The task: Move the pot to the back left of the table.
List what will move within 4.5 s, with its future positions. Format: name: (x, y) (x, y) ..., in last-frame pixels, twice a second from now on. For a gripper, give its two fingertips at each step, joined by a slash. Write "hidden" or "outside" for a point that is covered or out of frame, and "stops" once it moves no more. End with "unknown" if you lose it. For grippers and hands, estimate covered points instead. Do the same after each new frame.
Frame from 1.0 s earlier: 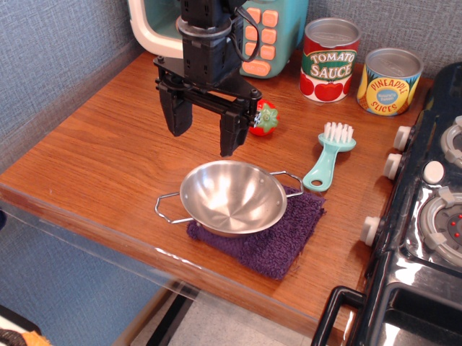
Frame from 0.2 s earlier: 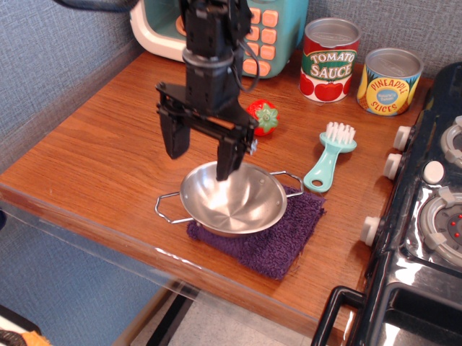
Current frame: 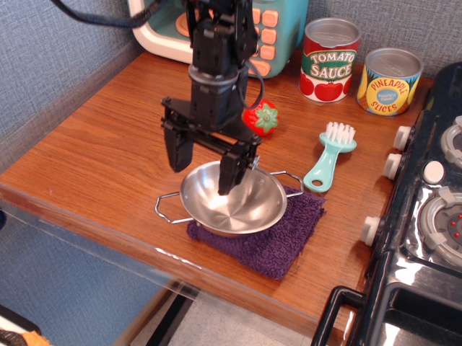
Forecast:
silver metal pot: (233, 199) (240, 201) (246, 203) (235, 117) (172, 76) (160, 80) (152, 83) (152, 87) stops
black robot gripper: (178, 171)/(224, 194) (189, 180)/(215, 194) (199, 190)/(207, 194) (190, 103)/(198, 107) (131, 72)/(139, 75) (120, 76)/(130, 79) (111, 79)/(124, 82) (109, 84)/(141, 91) (110, 48)/(154, 57) (131, 70)/(173, 85)

